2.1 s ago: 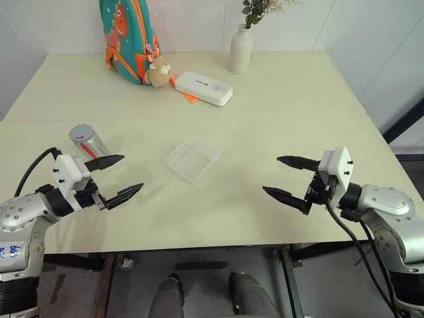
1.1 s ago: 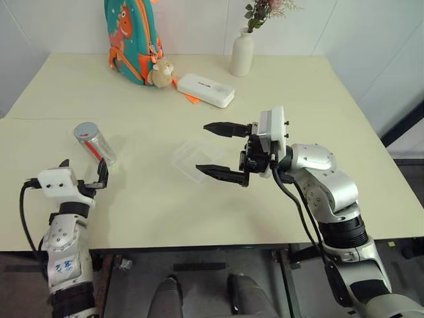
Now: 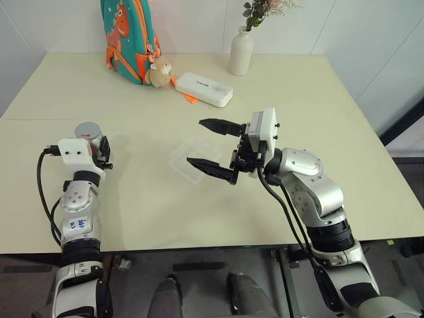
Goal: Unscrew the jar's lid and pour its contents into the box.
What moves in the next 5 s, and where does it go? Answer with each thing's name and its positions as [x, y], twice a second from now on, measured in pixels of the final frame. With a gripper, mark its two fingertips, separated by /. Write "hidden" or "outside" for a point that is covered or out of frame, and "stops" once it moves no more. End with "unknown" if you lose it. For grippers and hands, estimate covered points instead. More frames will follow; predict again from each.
silver jar: [95, 144] [129, 129] [180, 138] [187, 143] [189, 144] [194, 152] [196, 159] [189, 153] stops
gray lid with red mark: [87, 132] [123, 111] [177, 118] [184, 124] [186, 126] [192, 134] [195, 141] [186, 135] stops
left gripper: [82, 136]/[105, 136] [124, 119]/[142, 126] [184, 127]/[191, 145] [191, 132]/[199, 150] [194, 133]/[202, 150] [202, 140]/[209, 159] [208, 148]/[211, 168] [200, 142]/[204, 161] stops
right gripper: [199, 122]/[186, 158] [195, 114]/[179, 149] [182, 101]/[162, 135] [180, 105]/[163, 134] [180, 107]/[167, 131] [181, 118]/[175, 142] [184, 120]/[185, 149] [189, 94]/[186, 132] [170, 107]/[161, 145] [199, 102]/[189, 135] [218, 102]/[208, 132]

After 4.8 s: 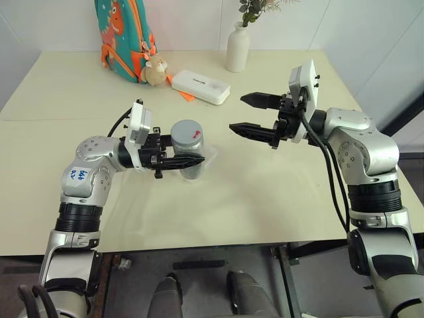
right gripper: [240, 98]/[229, 126] [186, 108]/[176, 140] [175, 109]/[165, 142] [233, 98]/[221, 126] [186, 104]/[176, 138] [172, 106]/[161, 140] [185, 105]/[176, 139] [185, 106]/[180, 140] [178, 112]/[173, 145] [175, 114]/[170, 143] [173, 115]/[169, 140]

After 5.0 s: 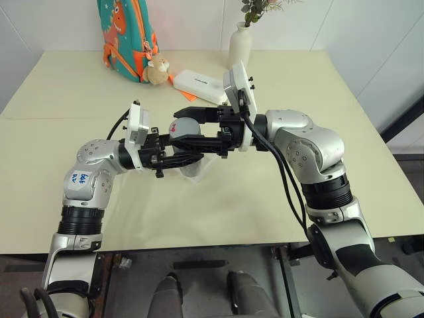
silver jar: [187, 149] [187, 149] [174, 144] [170, 140] [160, 129] [153, 117] [151, 107] [174, 110] [175, 108] [120, 104] [85, 125]
gray lid with red mark: [185, 130] [182, 116] [258, 142] [286, 165] [286, 175] [287, 176] [288, 176] [290, 177] [290, 177] hidden hidden
left gripper: [198, 136]/[204, 155] [198, 136]/[204, 154] [184, 131]/[192, 149] [179, 127]/[188, 144] [169, 117]/[178, 133] [158, 105]/[168, 122] [156, 107]/[164, 100] [182, 114]/[191, 107] [184, 111]/[193, 107] [114, 100]/[134, 101] [75, 120]/[94, 117]
right gripper: [173, 115]/[169, 140] [171, 102]/[165, 121] [256, 130]/[243, 143] [291, 151]/[272, 161] [261, 138]/[245, 161] [235, 132]/[224, 162] [238, 137]/[226, 165] [243, 136]/[227, 160] [242, 134]/[225, 157] [246, 138]/[230, 163] [247, 138]/[232, 165]

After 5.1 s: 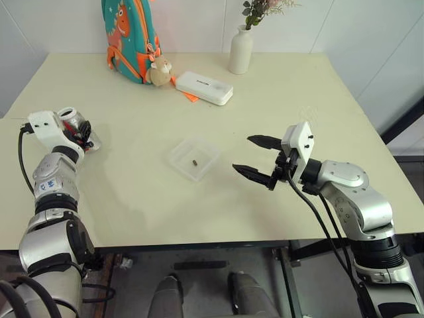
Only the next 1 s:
silver jar: [79, 130] [78, 138] [62, 145]
left gripper: [70, 126]/[88, 121] [72, 134]/[95, 133] [36, 162]/[70, 162]

